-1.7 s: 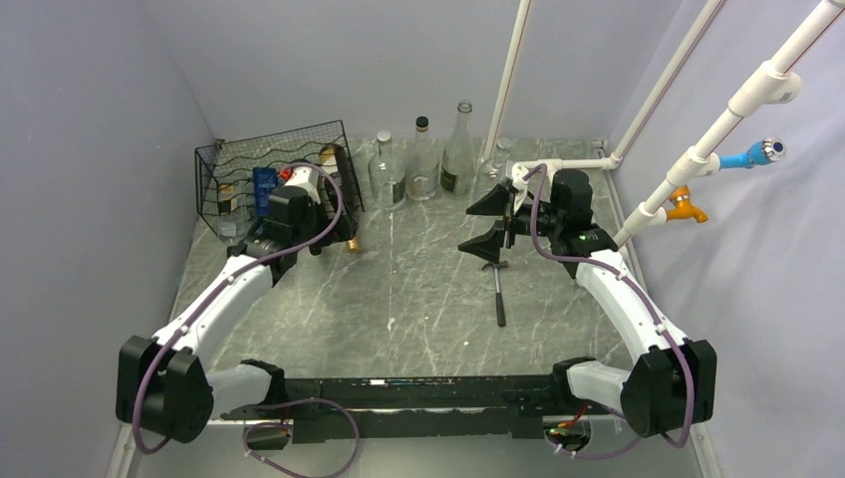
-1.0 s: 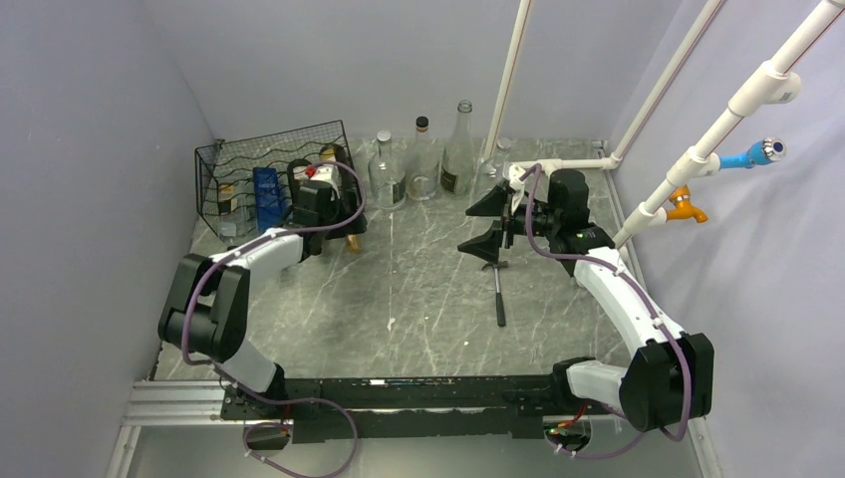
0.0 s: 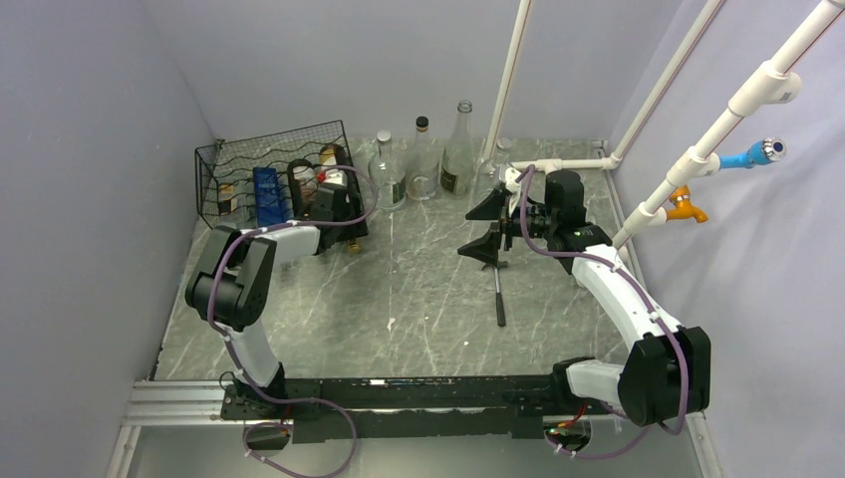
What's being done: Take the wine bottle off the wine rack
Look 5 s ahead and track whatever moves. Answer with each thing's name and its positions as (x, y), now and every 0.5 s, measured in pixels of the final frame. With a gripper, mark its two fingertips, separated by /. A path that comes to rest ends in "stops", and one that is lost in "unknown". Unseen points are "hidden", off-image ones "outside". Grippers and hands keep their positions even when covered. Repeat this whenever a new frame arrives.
brown wine bottle with gold foil: (339, 189) (339, 189) (339, 189) (339, 190) (340, 194) (341, 203) (343, 213) (345, 224) (346, 237) (346, 253) (347, 265)
robot's left gripper: (343, 232)/(366, 227) (346, 232)/(364, 229) (346, 232)/(363, 229) (346, 231)/(361, 228) (346, 231)/(358, 229) (346, 244)/(358, 243) (345, 255)/(358, 254) (346, 262)/(359, 261) (343, 279)/(356, 277) (344, 296)/(357, 295) (341, 308)/(355, 307)

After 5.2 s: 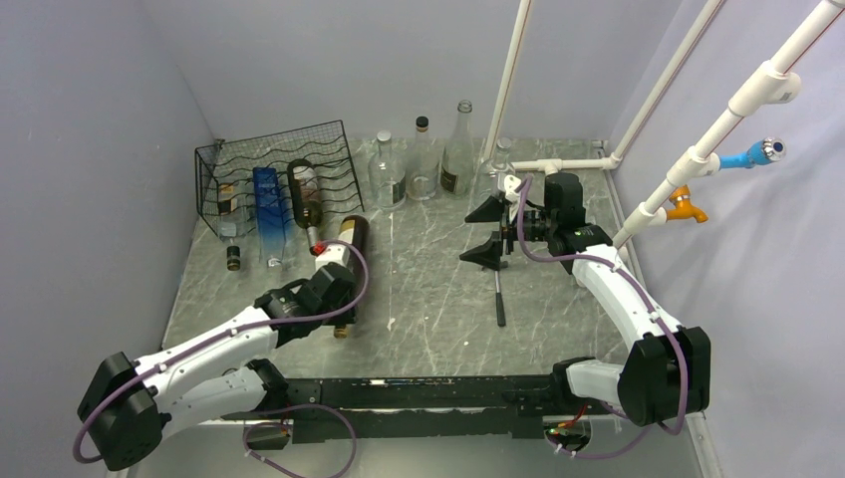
brown wine bottle with gold foil: (349, 269) (367, 275) (387, 277) (403, 278) (412, 280) (419, 279) stops
robot's left gripper: (343, 309)/(356, 309) (352, 313)/(365, 314) (365, 312)/(378, 316) (379, 311)/(392, 314) (386, 312)/(398, 315) (394, 312)/(406, 314) (401, 311)/(413, 312) (403, 310)/(416, 310) (405, 310)/(417, 309) (404, 309)/(416, 308) (395, 304)/(419, 303)
robot's right gripper: (460, 255)/(465, 220) (464, 273)/(463, 233) (466, 286)/(461, 243) (460, 297)/(450, 255) (454, 298)/(440, 256) (446, 297)/(434, 255) (430, 302)/(417, 261) (420, 309)/(409, 268) (413, 301)/(406, 264) (412, 298)/(406, 269) (409, 302)/(403, 272)

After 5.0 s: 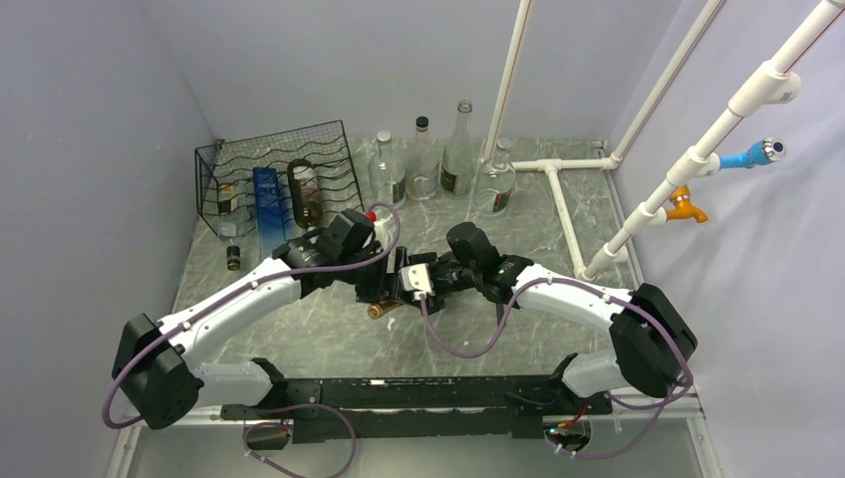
brown wine bottle with gold foil: (425, 280) (426, 280) (430, 282) (436, 284) (438, 288) (439, 287) (438, 284) (433, 277) (421, 265) (410, 249) (403, 229)
robot's left gripper: (394, 304)/(419, 303) (391, 299)/(411, 300) (379, 296)/(404, 298) (366, 290)/(392, 290) (369, 288)/(392, 280) (376, 279)/(390, 269) (379, 268)/(384, 263) (385, 246)/(394, 245) (393, 222)/(403, 224) (402, 196)/(413, 200) (405, 177)/(416, 182)
robot's right gripper: (409, 302)/(402, 273) (409, 301)/(404, 272) (412, 299)/(407, 270) (412, 299)/(409, 271) (413, 302)/(412, 274) (412, 301)/(412, 274) (409, 295)/(411, 269) (404, 288)/(406, 249) (438, 270)/(437, 229) stops

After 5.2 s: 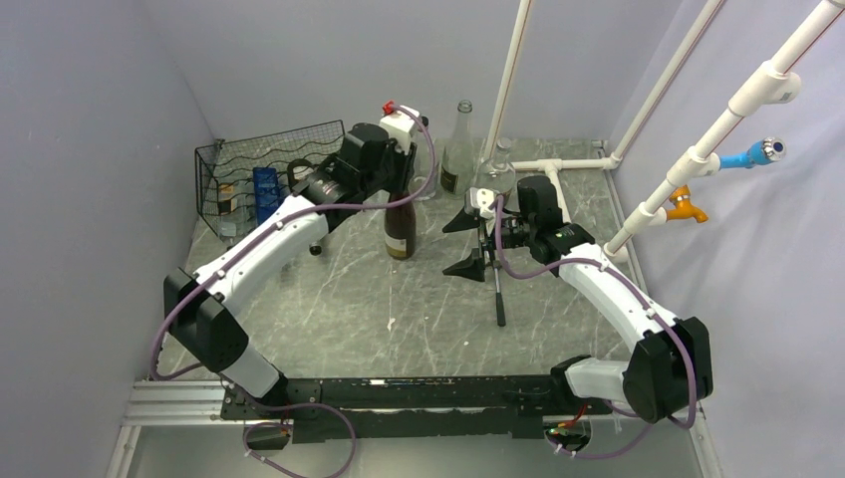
brown wine bottle with gold foil: (400, 217) (397, 202) (398, 196) (397, 191) stops
robot's left gripper: (402, 165)/(412, 170) (399, 149)/(410, 154) (399, 141)/(410, 145) (398, 137)/(408, 141) (392, 108)/(413, 115) (373, 92)/(414, 103) (356, 108)/(398, 119) (343, 141)/(383, 153) (334, 172)/(374, 182) (323, 194)/(364, 202) (310, 206)/(351, 210)

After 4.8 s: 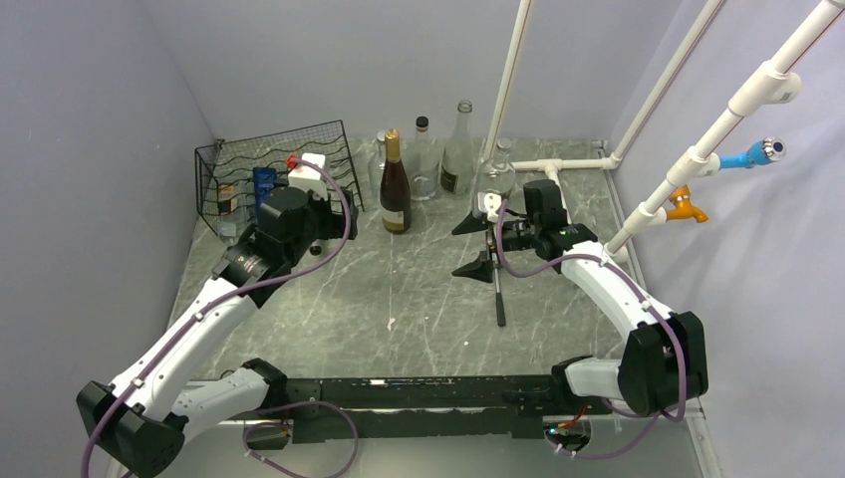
robot's left gripper: (315, 204)/(355, 209) (300, 218)/(340, 219) (291, 224)/(329, 222) (297, 230)/(332, 226) (299, 238)/(329, 232) (302, 238)/(327, 232) (305, 237)/(326, 232) (306, 240)/(325, 235) (311, 241)/(322, 238) (312, 241)/(322, 238) (310, 250)/(320, 248)

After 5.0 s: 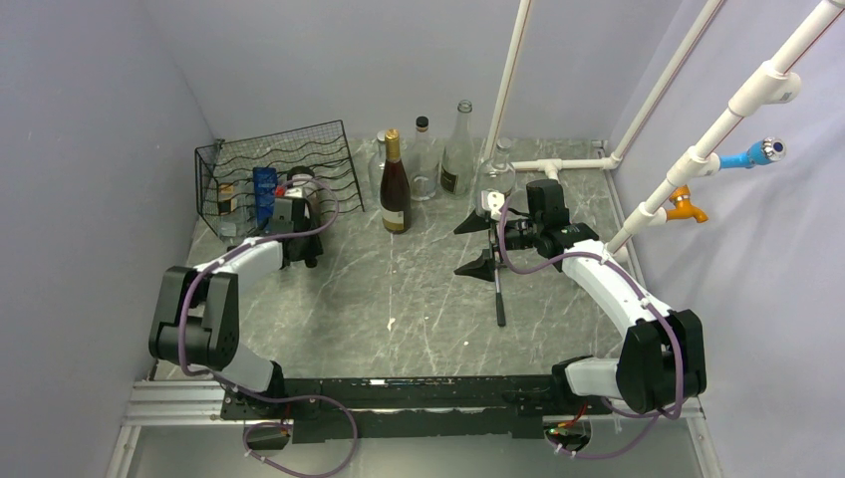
dark wine bottle with black cap: (305, 210) (306, 219) (313, 228) (321, 234) (322, 238) (327, 247) (337, 261) (352, 266) (376, 275) (402, 283) (427, 291)
robot's left gripper: (310, 251)/(320, 248) (310, 260)/(320, 258) (315, 270)/(325, 268) (323, 275)/(333, 273) (324, 282)/(334, 279) (329, 290)/(338, 287) (335, 305)/(344, 302) (343, 311)/(353, 309) (356, 321)/(365, 320) (380, 324)/(388, 325) (399, 329)/(408, 331)
robot's right gripper: (455, 271)/(454, 232) (455, 271)/(454, 232) (455, 271)/(454, 232) (455, 271)/(454, 232) (455, 270)/(455, 232) (455, 272)/(454, 234) (455, 273)/(454, 234) (456, 275)/(454, 236) (457, 281)/(453, 242) (458, 291)/(451, 249) (451, 307)/(439, 266)

